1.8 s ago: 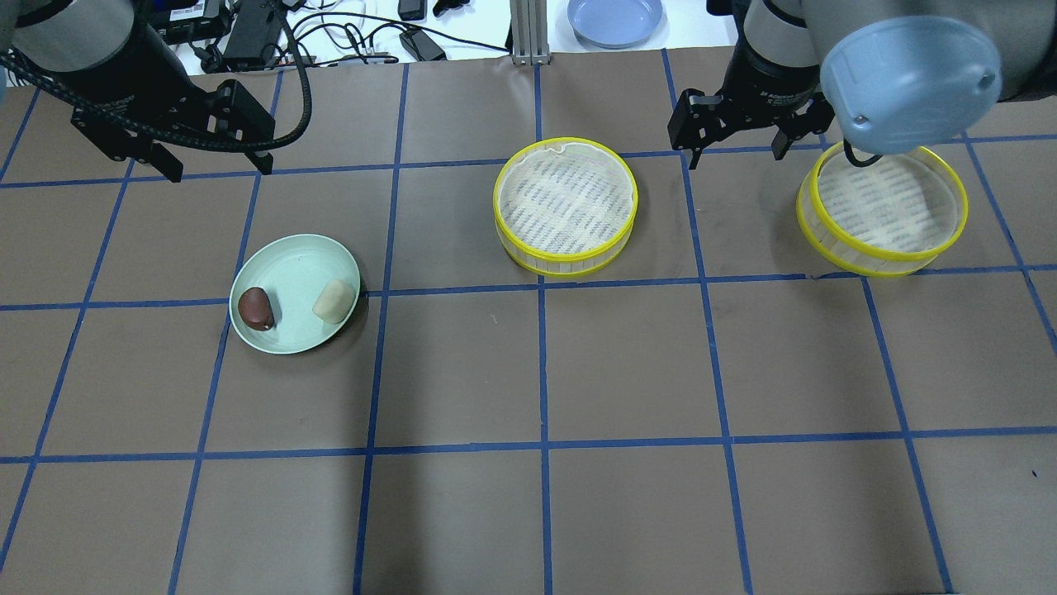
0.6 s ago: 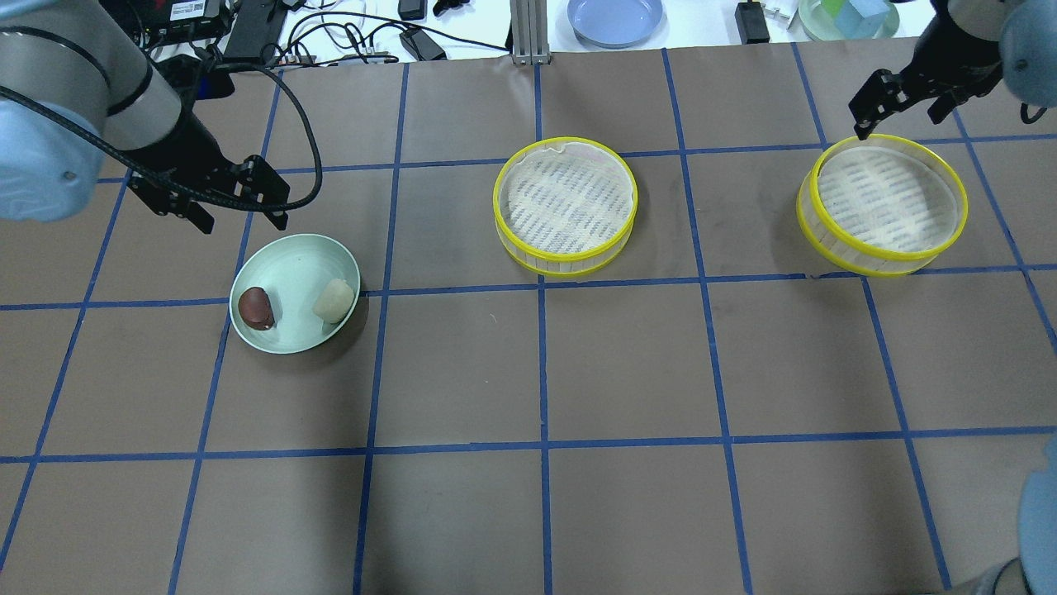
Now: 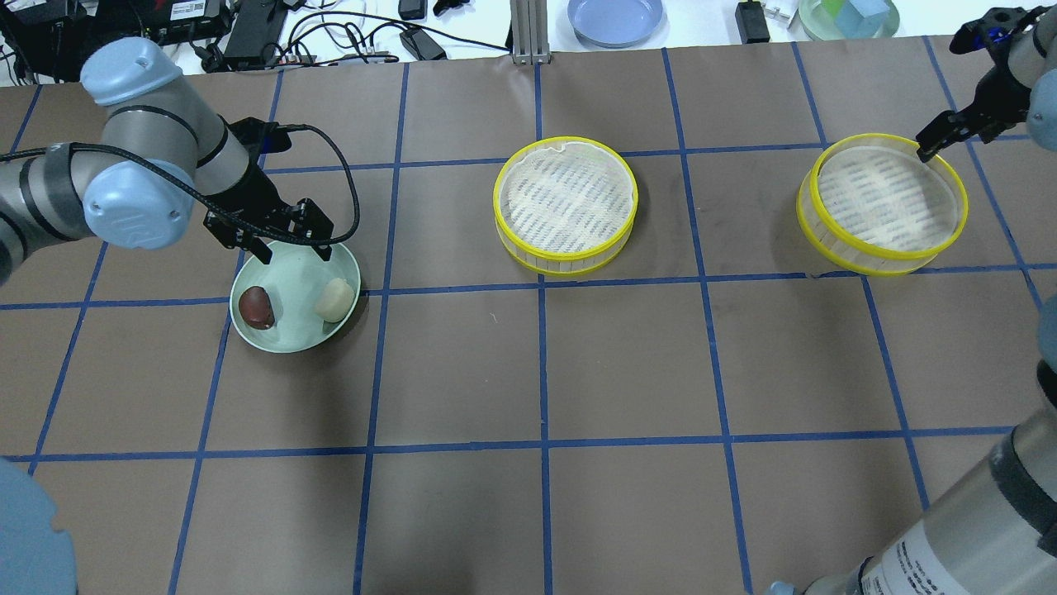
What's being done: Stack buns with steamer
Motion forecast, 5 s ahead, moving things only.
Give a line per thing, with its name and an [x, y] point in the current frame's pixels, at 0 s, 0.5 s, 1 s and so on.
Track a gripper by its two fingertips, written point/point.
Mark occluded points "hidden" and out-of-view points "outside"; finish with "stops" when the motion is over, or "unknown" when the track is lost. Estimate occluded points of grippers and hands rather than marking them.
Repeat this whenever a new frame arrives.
white bun: [334, 299] [334, 299] [332, 300] [320, 270] [339, 211] [419, 180] [522, 179] [553, 175] [572, 169] stops
robot's left gripper: [273, 262]/[328, 259] [301, 286]/[350, 281] [320, 299]/[350, 295] [321, 273]/[328, 272] [349, 185]/[354, 182] [457, 144]/[461, 140] [516, 173]/[520, 168] [511, 195]/[542, 162] [438, 168]/[486, 133] [276, 188]/[335, 165] [218, 253]/[279, 233]
robot's right gripper: [924, 157]/[981, 139] [929, 181]/[975, 167] [925, 192]/[961, 181] [931, 194]/[946, 190] [935, 192]/[947, 188] [948, 175]/[958, 172] [946, 178]/[953, 176] [942, 180]/[956, 176] [940, 186]/[953, 182] stops

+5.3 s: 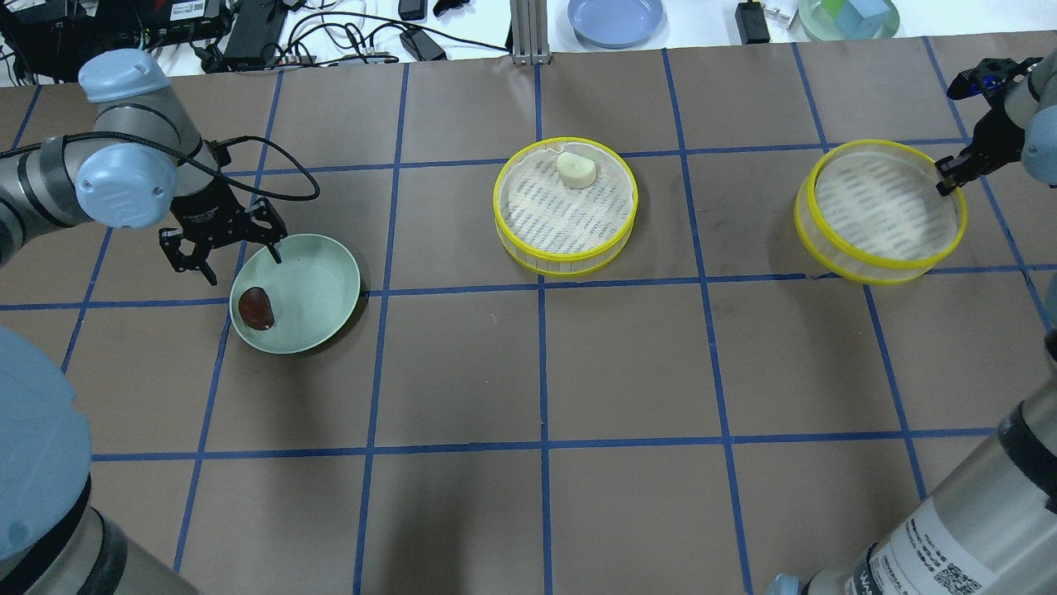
brown bun: [256, 307] [256, 307] [256, 307] [256, 307] [263, 305] [257, 280] [250, 249] [247, 231] [241, 220] [240, 218] [238, 202]
yellow-rimmed steamer tray: [880, 212] [886, 201] [838, 161] [697, 145] [596, 157] [576, 168] [571, 176] stops
robot's left gripper: [217, 280]/[276, 260] [225, 291]/[280, 272] [231, 299]/[284, 280] [240, 305]/[287, 288] [256, 302]/[275, 295] [252, 275]/[259, 273] [247, 237]/[252, 235] [243, 219]/[247, 217] [236, 212]/[241, 210] [234, 209]/[239, 206] [229, 196]/[234, 193]
robot's right gripper: [941, 190]/[948, 188] [950, 181]/[955, 180] [898, 143]/[904, 142] [738, 138]/[744, 138] [673, 157]/[679, 157] [649, 173]/[655, 174] [646, 181]/[651, 182] [645, 184]/[650, 185] [643, 191]/[649, 192] stops

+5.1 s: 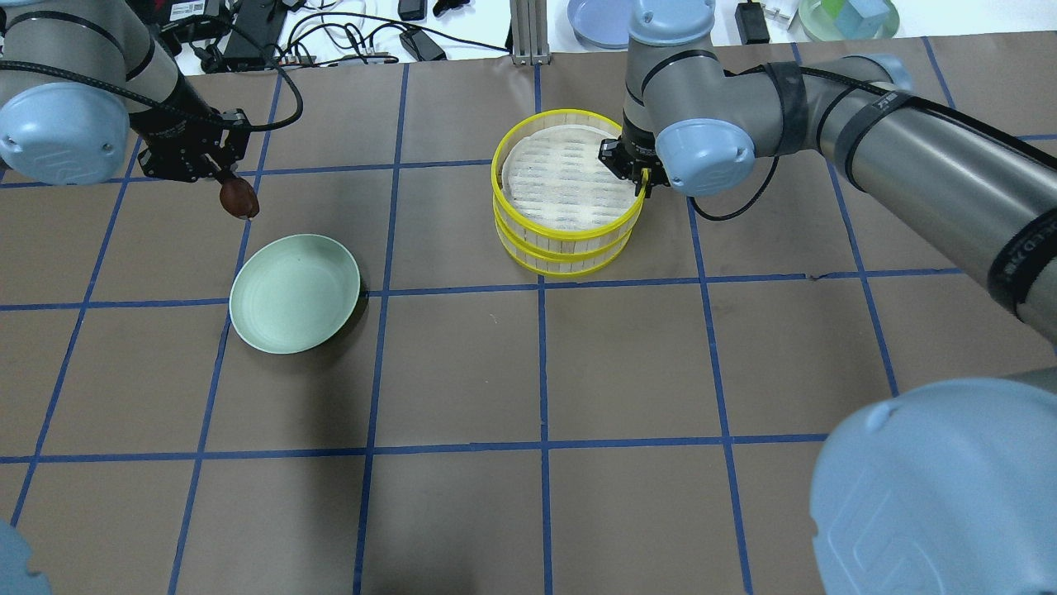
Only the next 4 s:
brown bun: [238, 197] [260, 180] [288, 163] [384, 149] [494, 146] [524, 176] stops
robot's left gripper: [231, 186]/[236, 184] [244, 163]/[249, 160] [270, 149]/[275, 146] [366, 124]/[370, 120] [482, 133]/[486, 128] [498, 161]/[525, 132] [422, 155]/[478, 119] [309, 139]/[378, 120] [235, 169]/[312, 156]
robot's right gripper: [641, 193]/[646, 194] [623, 192]/[654, 197] [609, 168]/[671, 177] [622, 147]/[696, 151] [687, 149]/[765, 141] [703, 149]/[786, 136] [685, 152]/[770, 143] [695, 151]/[781, 140] [696, 154]/[781, 144]

